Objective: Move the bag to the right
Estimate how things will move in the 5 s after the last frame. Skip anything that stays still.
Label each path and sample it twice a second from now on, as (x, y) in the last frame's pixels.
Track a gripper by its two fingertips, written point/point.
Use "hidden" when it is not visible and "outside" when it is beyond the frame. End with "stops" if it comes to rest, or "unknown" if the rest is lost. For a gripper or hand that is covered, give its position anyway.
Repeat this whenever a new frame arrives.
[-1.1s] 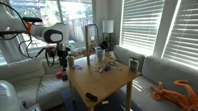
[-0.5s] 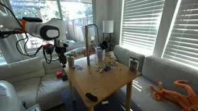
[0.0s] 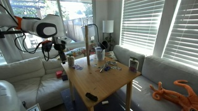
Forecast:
small pale food pouch bag: (71, 62) (71, 62) (71, 62) (71, 62) (71, 62) (68, 62) (65, 65) (69, 66) (73, 67) (77, 68) (85, 70)
gripper: (64, 64)/(62, 59) (68, 52)/(68, 46) (72, 53)/(73, 47) (73, 56)/(73, 51) (72, 58)/(73, 56) (70, 59)/(70, 58) (65, 61)/(66, 61) (69, 61)/(69, 61) (76, 63)/(77, 63) (78, 64)/(79, 64) (91, 67)/(92, 66)

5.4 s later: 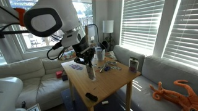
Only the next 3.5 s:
small pale food pouch bag: (91, 72) (96, 79) (98, 84) (100, 87) (101, 88) stops
gripper: (91, 67)/(91, 67) (97, 74)/(97, 74) (99, 80)/(99, 80) (101, 83)/(101, 83) (103, 83)/(103, 83) (102, 83)/(103, 82) (101, 85)/(104, 82) (100, 77)/(110, 67)

